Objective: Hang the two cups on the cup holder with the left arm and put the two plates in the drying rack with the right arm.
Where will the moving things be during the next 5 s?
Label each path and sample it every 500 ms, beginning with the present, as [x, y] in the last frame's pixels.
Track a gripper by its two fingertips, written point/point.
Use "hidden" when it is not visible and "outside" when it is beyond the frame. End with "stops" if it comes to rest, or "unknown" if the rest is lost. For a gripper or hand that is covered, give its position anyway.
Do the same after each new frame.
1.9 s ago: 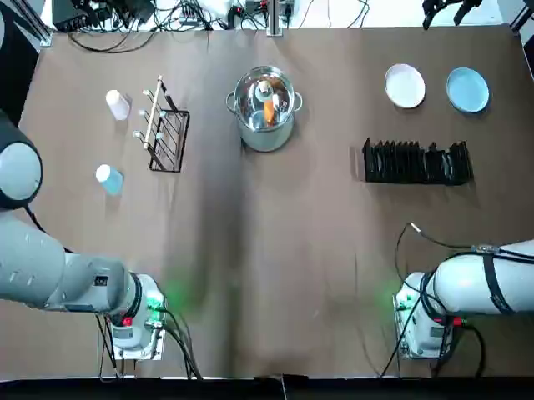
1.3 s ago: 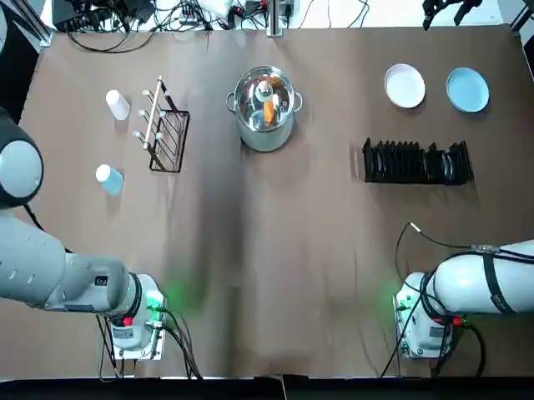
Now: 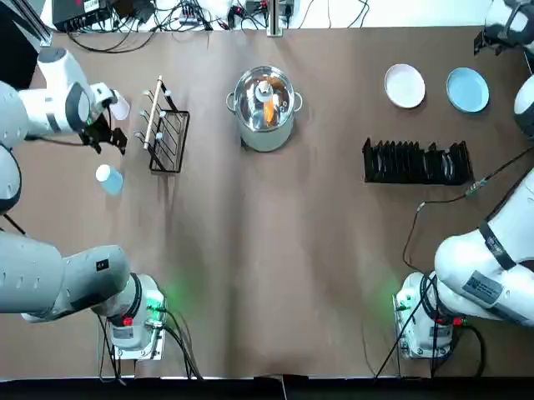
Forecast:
light blue cup: [109, 179] [109, 179] [109, 179] [109, 179] [109, 179] [105, 160] [105, 110] [125, 90] [132, 95] [134, 101] [135, 106]
light blue plate: [467, 90] [467, 90] [467, 90] [467, 90] [465, 91] [460, 82] [471, 72] [476, 85] [474, 110] [464, 130] [459, 143]
left gripper: [99, 152]/[124, 153] [97, 165]/[121, 165] [91, 172]/[115, 172] [95, 177]/[116, 177] [96, 177]/[115, 177] [93, 158]/[111, 157] [94, 110]/[113, 107] [114, 90]/[132, 84] [121, 97]/[139, 90] [123, 104]/[141, 95] [124, 108]/[142, 99]
right gripper: [475, 54]/[496, 54] [484, 82]/[495, 83] [483, 93]/[493, 96] [482, 99]/[490, 101] [483, 94]/[487, 96] [482, 78]/[484, 79] [494, 60]/[496, 62] [498, 66]/[501, 67] [492, 87]/[496, 88] [482, 106]/[486, 106] [474, 120]/[479, 120]

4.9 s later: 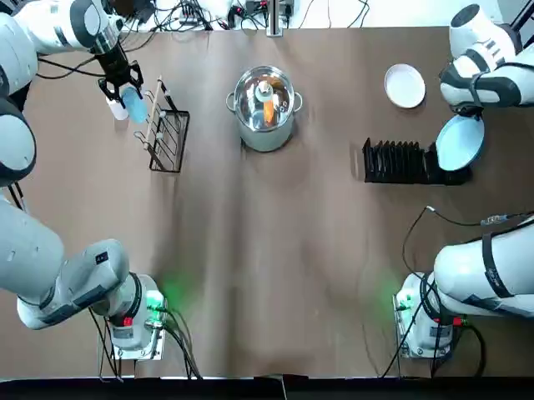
light blue cup: [134, 105] [136, 111] [140, 115] [144, 118] stops
white cup: [118, 105] [118, 105] [118, 105] [118, 105] [118, 105] [118, 105] [118, 100] [120, 92] [121, 84] [126, 69] [137, 64]
light blue plate: [460, 142] [451, 149] [452, 152] [453, 155] stops
white plate: [405, 86] [405, 86] [405, 86] [405, 86] [405, 86] [405, 86] [407, 81] [411, 72] [416, 63] [443, 75] [452, 101]
left gripper: [124, 107]/[142, 98] [125, 113]/[143, 104] [117, 102]/[138, 93] [108, 91]/[131, 81] [103, 88]/[127, 81] [103, 94]/[125, 92] [105, 95]/[126, 95] [109, 91]/[128, 90] [114, 87]/[131, 86] [118, 75]/[136, 71] [129, 71]/[146, 66]
right gripper: [476, 119]/[480, 119] [467, 126]/[471, 126] [453, 114]/[464, 111] [440, 101]/[458, 94] [428, 94]/[447, 89] [418, 91]/[432, 93] [419, 84]/[428, 88] [427, 72]/[434, 75] [436, 60]/[439, 62] [466, 64]/[469, 65] [473, 83]/[476, 84]

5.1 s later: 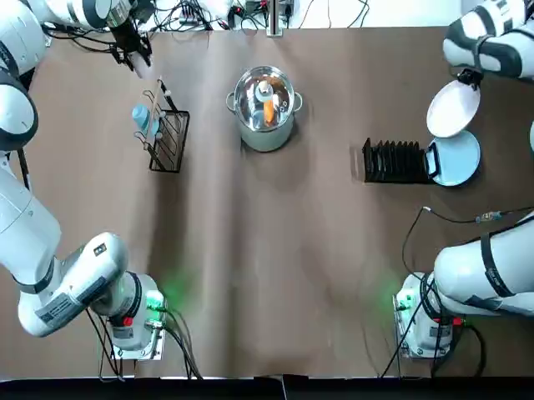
white cup: [140, 63] [144, 76] [144, 83] [145, 88] [146, 92] [150, 95] [153, 97] stops
white plate: [453, 108] [451, 124] [447, 138] [441, 143] [435, 149] [434, 153] stops
left gripper: [132, 70]/[149, 65] [135, 81]/[153, 76] [134, 87]/[152, 83] [135, 92]/[154, 88] [136, 96]/[155, 92] [134, 97]/[158, 92] [131, 93]/[157, 87] [124, 73]/[150, 69] [113, 51]/[139, 51] [109, 35]/[137, 37] outside
right gripper: [473, 88]/[476, 89] [466, 103]/[469, 103] [458, 117]/[461, 117] [451, 123]/[454, 123] [442, 129]/[446, 129] [435, 130]/[444, 129] [426, 116]/[437, 117] [422, 84]/[436, 82] [428, 47]/[450, 44] [434, 27]/[463, 24] [438, 24]/[470, 21]

